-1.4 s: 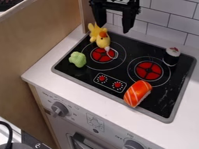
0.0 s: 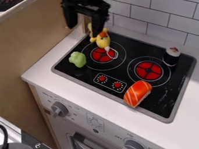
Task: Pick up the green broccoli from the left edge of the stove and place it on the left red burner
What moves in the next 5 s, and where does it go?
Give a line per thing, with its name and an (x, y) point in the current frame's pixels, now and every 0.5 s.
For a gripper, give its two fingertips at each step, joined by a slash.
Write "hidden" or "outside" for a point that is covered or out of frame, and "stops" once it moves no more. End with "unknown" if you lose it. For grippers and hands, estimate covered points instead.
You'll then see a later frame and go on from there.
green toy broccoli: (78, 59) (78, 59) (78, 59) (78, 59) (78, 59) (78, 60) (77, 57) (80, 48) (95, 35) (118, 35) (118, 50)
black robot gripper: (71, 28)/(95, 37) (66, 36)/(89, 44) (63, 41)/(84, 47) (64, 46)/(84, 51) (65, 58)/(84, 65) (64, 64)/(80, 71) (66, 63)/(79, 69) (70, 55)/(84, 61) (84, 44)/(103, 48) (105, 43)/(125, 47) (106, 56)/(126, 62)

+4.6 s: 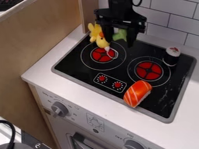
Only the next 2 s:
green toy broccoli: (122, 35) (117, 53) (113, 59) stops
black robot gripper: (109, 42)/(129, 47) (105, 60)/(125, 65) (99, 66)/(121, 72) (101, 54)/(125, 60) (106, 34)/(131, 41)

